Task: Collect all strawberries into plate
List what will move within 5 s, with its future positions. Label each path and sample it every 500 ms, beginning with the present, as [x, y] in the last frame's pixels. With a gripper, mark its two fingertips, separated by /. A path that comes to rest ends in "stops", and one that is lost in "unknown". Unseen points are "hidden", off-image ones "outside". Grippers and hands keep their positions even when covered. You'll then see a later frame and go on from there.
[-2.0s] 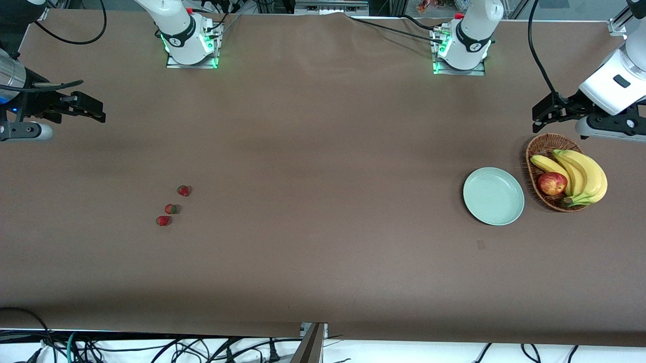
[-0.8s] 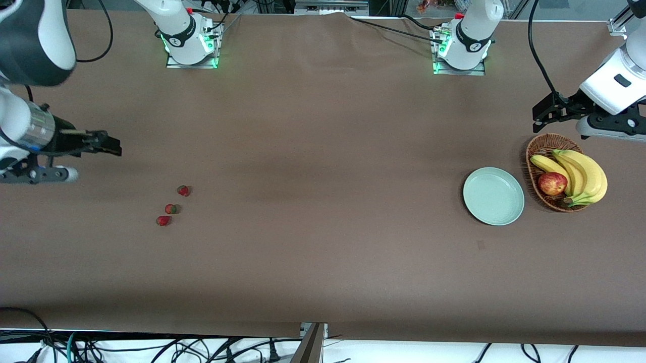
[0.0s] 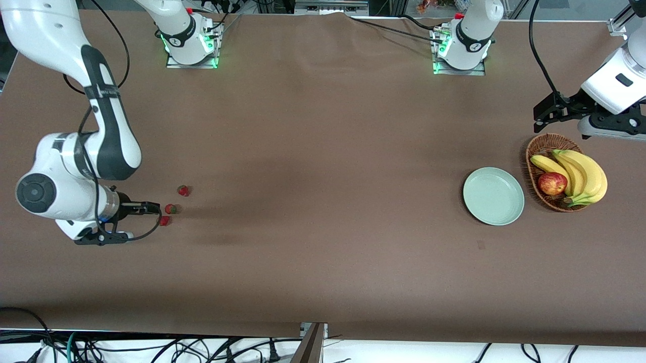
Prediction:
red strawberry: [164, 220] [164, 220] [164, 220] [164, 220] [164, 220] hidden hidden [352, 190] [367, 186] [374, 182] [374, 177]
robot's left gripper: [536, 130]/[580, 135] [536, 129]/[580, 135] [536, 129]/[580, 135] [538, 130]/[582, 135] [540, 130]/[584, 135] [539, 129]/[583, 135] [538, 129]/[582, 135] [538, 129]/[582, 135] [538, 129]/[582, 134] [542, 131]/[585, 136] [501, 142]/[537, 149]
robot's right gripper: [124, 211]/[154, 211] [139, 225]/[166, 225] [143, 225]/[170, 226] [151, 222]/[170, 223] [156, 223]/[166, 223] [182, 238]/[192, 237] [273, 219]/[283, 222] [352, 187]/[361, 188] [369, 180]/[380, 182] [337, 192]/[365, 195] [241, 228]/[272, 228]

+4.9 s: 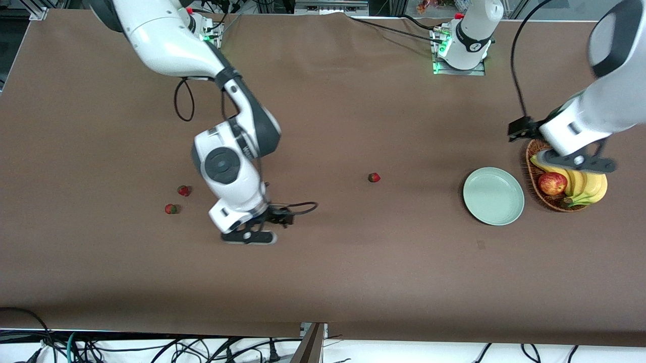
red strawberry: [374, 177] [374, 177] hidden hidden hidden hidden hidden hidden hidden [477, 189] [475, 189]
red strawberry with green leaves: [172, 209] hidden [172, 209] hidden hidden hidden hidden hidden hidden hidden [373, 178]
robot's left gripper: [512, 138]/[550, 144] [432, 169]/[463, 172] [378, 174]/[405, 173] [364, 173]/[389, 171] [366, 178]/[383, 177] [375, 180]/[386, 179] [439, 177]/[451, 179] [491, 185]/[502, 190] [505, 192]/[515, 199] [496, 189]/[516, 203] [488, 184]/[512, 201]
robot's right gripper: [254, 224]/[284, 225] [181, 233]/[210, 230] [152, 225]/[181, 223] [158, 214]/[185, 211] [152, 209]/[179, 206] [161, 208]/[174, 206] [162, 213]/[172, 211] [205, 223]/[215, 222] [297, 201]/[307, 204] [361, 178]/[370, 181] [367, 174]/[384, 177]

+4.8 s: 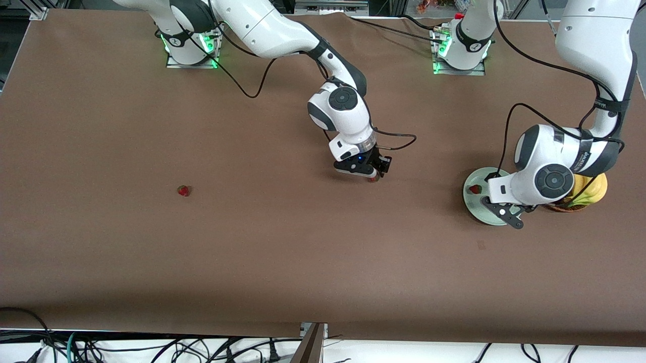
red strawberry: [184, 191] [184, 191] hidden hidden hidden [184, 191] [184, 191] [184, 191] [243, 191] [309, 192] [365, 192]
robot's left gripper: [492, 185]/[516, 203] [475, 183]/[499, 198] [436, 184]/[462, 189] [380, 189]/[405, 182] [355, 185]/[378, 176] [358, 187]/[375, 181] [362, 186]/[371, 183] [376, 185]/[384, 182] [429, 175]/[439, 174] [462, 175]/[473, 177] [486, 176]/[496, 180]
robot's right gripper: [370, 173]/[382, 175] [352, 179]/[378, 184] [264, 213]/[294, 213] [184, 228]/[213, 224] [168, 212]/[196, 208] [170, 194]/[196, 190] [176, 192]/[194, 189] [181, 192]/[190, 191] [205, 211]/[214, 209] [290, 209]/[299, 210] [365, 191]/[374, 191]

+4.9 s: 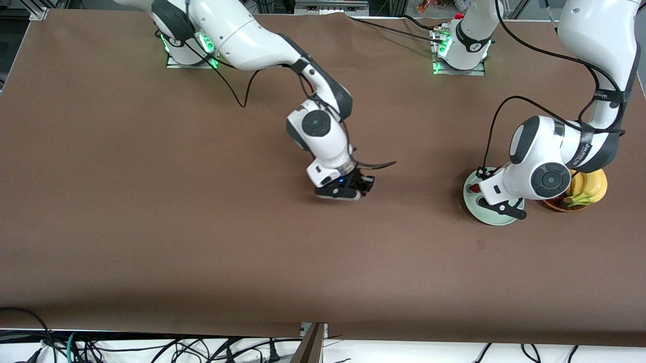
red strawberry: [363, 193] [374, 192] [385, 191] [387, 191] [387, 191] hidden hidden hidden hidden hidden hidden
robot's left gripper: [485, 176]/[495, 180] [486, 176]/[496, 180] [482, 175]/[503, 183] [460, 174]/[487, 183] [401, 176]/[429, 176] [375, 185]/[400, 181] [374, 190]/[398, 186] [381, 191]/[391, 189] [410, 188]/[420, 187] [455, 182]/[466, 185] [497, 190]/[512, 200]
robot's right gripper: [357, 193]/[365, 194] [376, 183]/[387, 183] [348, 193]/[376, 195] [252, 207]/[284, 205] [151, 205]/[186, 202] [73, 179]/[112, 177] [45, 137]/[85, 137] [47, 124]/[88, 124] [53, 125]/[93, 125] stops

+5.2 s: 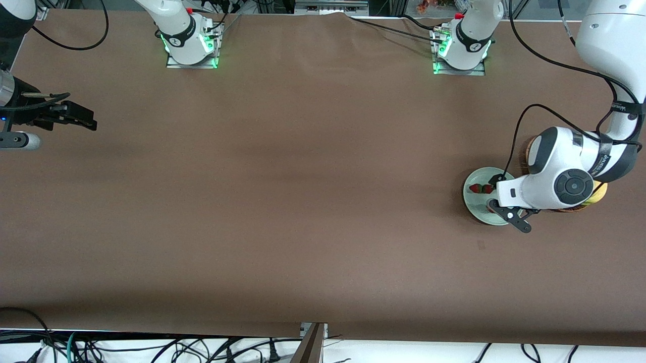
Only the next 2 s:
robot's left gripper: [494, 187]/[515, 203] [507, 178]/[535, 196] [531, 161]/[571, 173] [553, 158]/[597, 165] [543, 146]/[586, 147]

